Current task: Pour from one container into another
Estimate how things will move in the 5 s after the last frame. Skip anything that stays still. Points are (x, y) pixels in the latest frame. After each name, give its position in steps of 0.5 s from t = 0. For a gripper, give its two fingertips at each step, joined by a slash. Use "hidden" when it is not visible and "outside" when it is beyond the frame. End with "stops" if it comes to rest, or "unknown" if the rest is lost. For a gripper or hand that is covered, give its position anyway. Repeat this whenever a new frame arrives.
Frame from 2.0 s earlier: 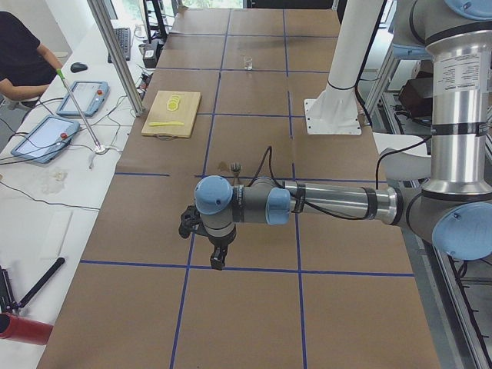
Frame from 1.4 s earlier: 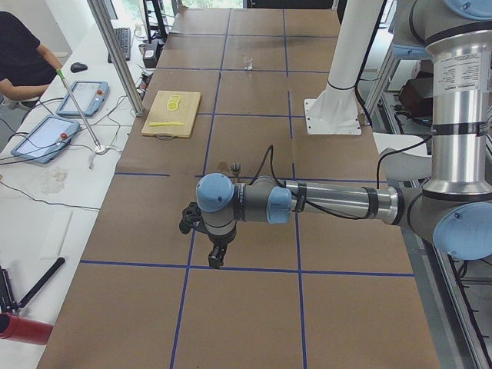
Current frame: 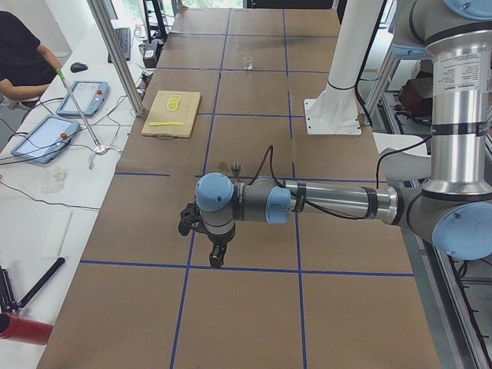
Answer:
robot's left gripper: (221, 263)/(229, 236) (220, 262)/(228, 235) (216, 254)/(226, 228) (205, 234)/(219, 211) (201, 213)/(216, 193) (214, 206)/(226, 187) (221, 200)/(230, 182) (225, 195)/(234, 178) (236, 187)/(243, 171) (247, 174)/(254, 159) (250, 174)/(255, 159)

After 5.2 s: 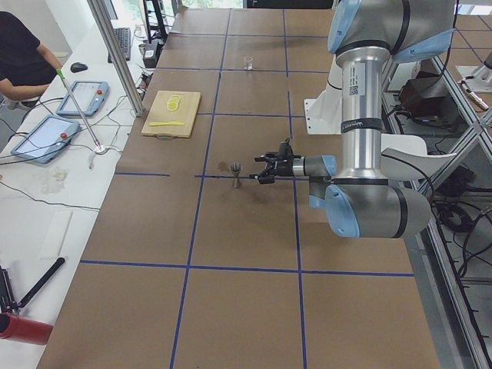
robot's left gripper: (250, 176)/(255, 160) (249, 180)/(253, 164) (246, 182)/(250, 166) (239, 182)/(243, 167) (232, 183)/(236, 168) (230, 184)/(234, 170) (229, 183)/(232, 172) stops

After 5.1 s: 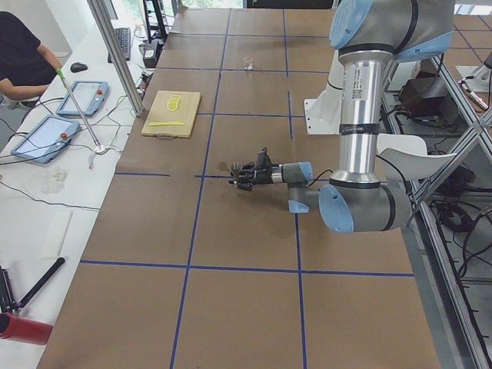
steel jigger: (236, 175) (236, 175) (236, 173) (237, 167) (238, 161) (239, 153) (239, 143) (240, 133) (240, 130) stops
robot's left gripper: (229, 182)/(231, 175) (229, 182)/(231, 175) (230, 181)/(231, 175) (231, 181)/(232, 178) (233, 170)/(234, 167) (234, 153)/(235, 150) (234, 141)/(236, 138) (235, 137)/(236, 134) (236, 132)/(237, 129) stops
robot's right gripper: (254, 8)/(253, 3) (254, 8)/(253, 3) (254, 8)/(253, 3) (254, 8)/(253, 3) (254, 7)/(252, 2) (250, 10)/(245, 5) (250, 26)/(246, 22) (252, 42)/(249, 37) (250, 46)/(249, 40) (255, 53)/(255, 45) (257, 61)/(256, 53)

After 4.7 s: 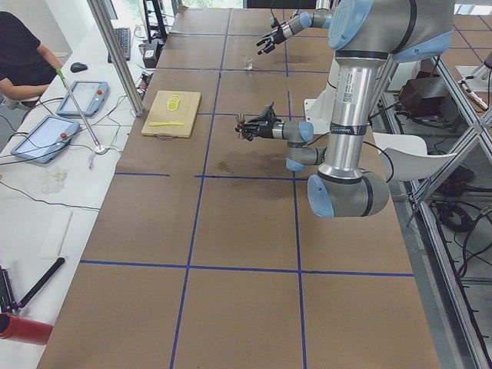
steel jigger: (241, 126) (241, 126) (241, 126) (241, 126) (241, 126) (241, 126) (241, 126) (241, 125) (244, 120) (248, 115) (250, 109)
robot's left gripper: (236, 130)/(238, 127) (236, 130)/(238, 127) (236, 129)/(238, 126) (236, 129)/(238, 126) (236, 130)/(238, 127) (236, 129)/(238, 127) (236, 129)/(238, 126) (236, 129)/(238, 126) (242, 122)/(244, 119) (247, 114)/(249, 111) (244, 109)/(247, 107)
robot's right gripper: (257, 55)/(256, 47) (257, 63)/(256, 55) (253, 63)/(253, 55) (249, 67)/(249, 59) (246, 68)/(247, 59) (246, 69)/(246, 61) (244, 68)/(245, 63) stops

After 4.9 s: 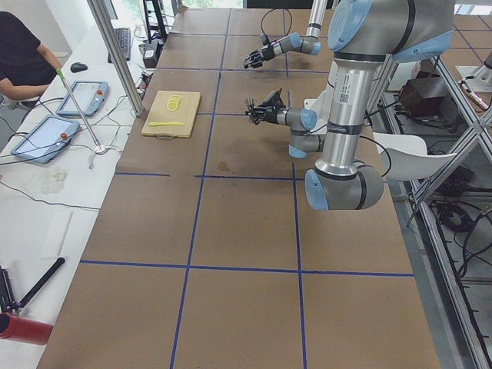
steel jigger: (251, 110) (247, 104) (246, 99) (247, 96) (250, 95) (251, 95) (252, 95) (253, 95) (254, 93) (254, 91) (254, 89)
robot's left gripper: (245, 110)/(247, 108) (241, 106)/(243, 104) (241, 101)/(244, 99) (242, 99)/(245, 97) (245, 98)/(248, 96) (248, 100)/(251, 98) (249, 100)/(252, 98) (249, 99)/(252, 97) (251, 96)/(254, 94) stops

